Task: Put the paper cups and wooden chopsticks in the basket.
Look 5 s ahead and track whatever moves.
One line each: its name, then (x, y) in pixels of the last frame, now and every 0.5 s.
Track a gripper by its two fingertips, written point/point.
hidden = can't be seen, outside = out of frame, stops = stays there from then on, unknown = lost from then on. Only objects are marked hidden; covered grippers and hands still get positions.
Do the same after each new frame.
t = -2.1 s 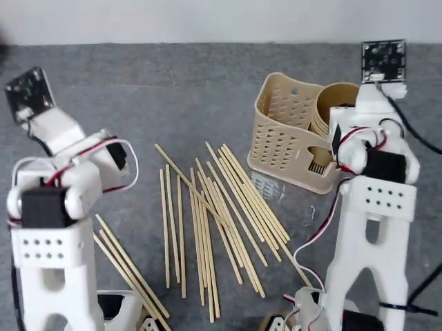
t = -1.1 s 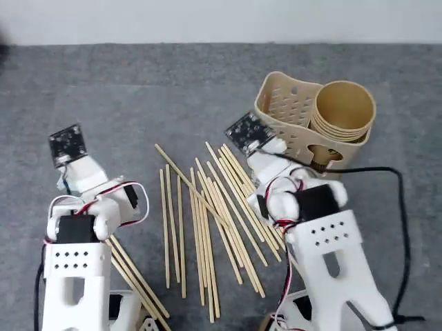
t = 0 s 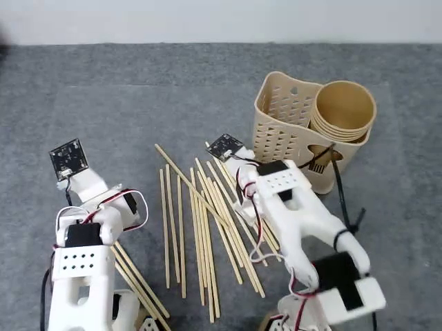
wooden chopstick: (256, 192) (252, 193) (247, 194) (239, 179) (233, 128) (257, 178) (262, 188) stops
wooden chopstick: (254, 194) (249, 196) (244, 197) (236, 179) (232, 119) (271, 70) (286, 76) (296, 94) (303, 109) stops
wooden chopstick: (249, 199) (246, 199) (242, 199) (235, 183) (233, 125) (272, 77) (284, 82) (289, 100) (294, 114) stops
left gripper: (119, 222)/(129, 216) (119, 222)/(129, 216) (119, 222)/(129, 216) (120, 223)/(131, 217) (120, 223)/(131, 217) (120, 223)/(131, 217) (121, 221)/(132, 215) (121, 219)/(133, 213) (127, 217)/(140, 212) (144, 204)/(166, 201) (158, 203)/(183, 200)
right gripper: (239, 212)/(260, 201) (240, 207)/(256, 198) (242, 203)/(251, 196) (238, 186)/(246, 181) (233, 125)/(241, 119) (267, 72)/(276, 69) (269, 107)/(281, 103) (264, 163)/(278, 157) (261, 210)/(276, 202) (270, 203)/(285, 196) (270, 203)/(285, 196)

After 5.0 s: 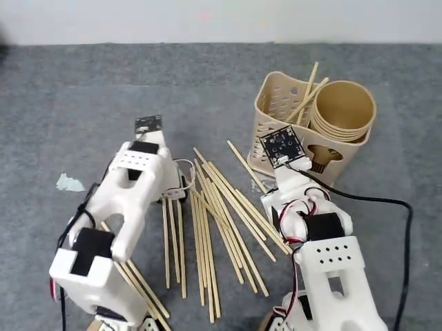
wooden chopstick: (191, 185) (186, 189) (178, 192) stops
wooden chopstick: (164, 228) (165, 228) (166, 224) (145, 228) stops
wooden chopstick: (173, 223) (170, 224) (169, 221) (158, 223) stops
wooden chopstick: (181, 237) (178, 237) (175, 232) (171, 226) (174, 195) (173, 90) (235, 50) (266, 68) (276, 109) stops
left gripper: (158, 203)/(183, 200) (160, 200)/(179, 198) (160, 197)/(171, 194) (162, 185)/(171, 183) (163, 153)/(172, 151) (164, 83)/(171, 79) (214, 23)/(222, 18) (242, 8)/(260, 5) (223, 23)/(257, 22) (164, 79)/(192, 74) (117, 139)/(134, 130)
right gripper: (270, 203)/(285, 196) (270, 203)/(285, 196) (270, 203)/(285, 196) (270, 203)/(285, 196) (273, 202)/(288, 196) (276, 208)/(291, 201) (277, 215)/(290, 205) (277, 215)/(290, 205) (277, 215)/(290, 205) (269, 215)/(283, 205) (253, 214)/(268, 204)

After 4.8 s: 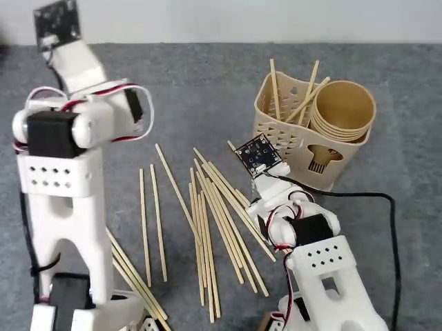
wooden chopstick: (248, 208) (248, 208) (248, 208) (247, 208) (246, 208) (246, 207) (247, 207) (247, 207) (249, 205) (255, 201) (255, 201)
wooden chopstick: (229, 194) (229, 194) (229, 194) (229, 194) (229, 194) (230, 195) (230, 195) (231, 196) (231, 198) (232, 202) (233, 203)
wooden chopstick: (274, 234) (274, 234) (274, 234) (271, 235) (268, 237) (266, 236) (265, 237) (265, 238) (263, 238) (262, 238) hidden
left gripper: (119, 123)/(137, 114) (115, 163)/(130, 155) (110, 203)/(122, 197) (115, 211)/(127, 205) (120, 219)/(131, 213) (123, 222)/(133, 216) stops
right gripper: (258, 215)/(272, 205) (247, 213)/(262, 202) (235, 212)/(253, 199) (236, 209)/(249, 200) (236, 207)/(245, 200) (237, 200)/(244, 195) (236, 202)/(247, 194) (232, 209)/(247, 198) (228, 212)/(244, 201) (229, 212)/(241, 203) (231, 205)/(239, 200)

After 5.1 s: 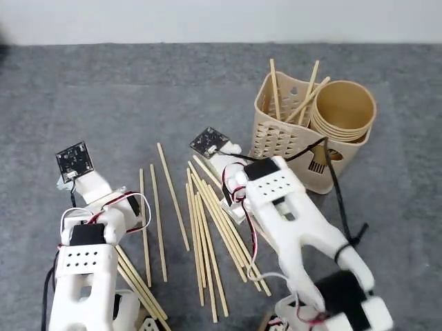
wooden chopstick: (233, 199) (229, 171) (231, 121) (260, 39) (266, 16) (273, 30) (278, 62) (281, 82) (274, 107) (274, 113) (276, 112)
wooden chopstick: (236, 204) (235, 183) (239, 132) (272, 67) (274, 45) (279, 63) (282, 90) (283, 108) (273, 118) (271, 121) (271, 121)
right gripper: (231, 201)/(238, 195) (231, 184)/(239, 179) (233, 134)/(242, 128) (260, 51)/(272, 47) (262, 22)/(274, 19) (269, 40)/(280, 37) (275, 83)/(286, 81) (282, 109)/(295, 107) (287, 128)/(308, 120) (278, 140)/(301, 131) (269, 141)/(291, 134)

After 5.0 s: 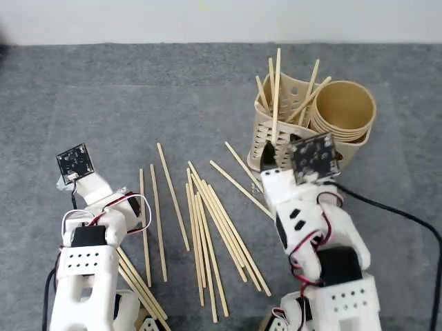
wooden chopstick: (276, 112) (270, 103) (282, 91) (309, 72) (247, 129) (224, 192) (227, 220) (228, 220) (227, 220) (226, 221) (224, 225)
right gripper: (269, 141)/(291, 134) (268, 141)/(276, 139) (285, 122)/(294, 120) (307, 103)/(316, 101) (262, 160)/(270, 157) (235, 209)/(243, 204) (233, 226)/(244, 218) (227, 224)/(243, 214) (214, 219)/(232, 209) (203, 216)/(222, 205) (207, 214)/(218, 207)

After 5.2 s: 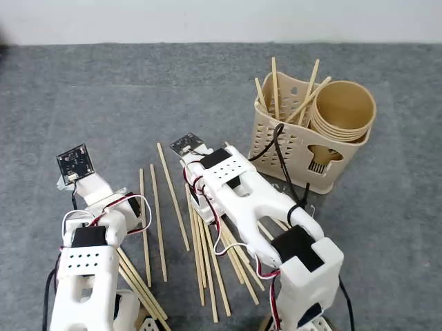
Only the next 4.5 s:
wooden chopstick: (224, 227) (229, 181) (255, 80) (285, 44) (291, 69) (285, 93) (278, 110) (275, 117) stops
wooden chopstick: (218, 213) (222, 165) (251, 65) (286, 31) (283, 80) (273, 109) stops
wooden chopstick: (231, 237) (239, 200) (254, 218) stops
left gripper: (123, 224)/(133, 218) (123, 224)/(133, 218) (123, 224)/(133, 218) (123, 224)/(133, 218) (123, 224)/(133, 218) (120, 222)/(131, 216) (116, 219)/(128, 212) (121, 213)/(137, 209) (134, 207)/(154, 206) (145, 203)/(160, 203)
right gripper: (209, 213)/(217, 208) (220, 170)/(229, 165) (249, 71)/(259, 68) (281, 22)/(293, 20) (291, 41)/(302, 40) (282, 93)/(295, 91) (270, 156)/(286, 152) (263, 184)/(277, 180) (260, 190)/(270, 188) (258, 192)/(267, 191)

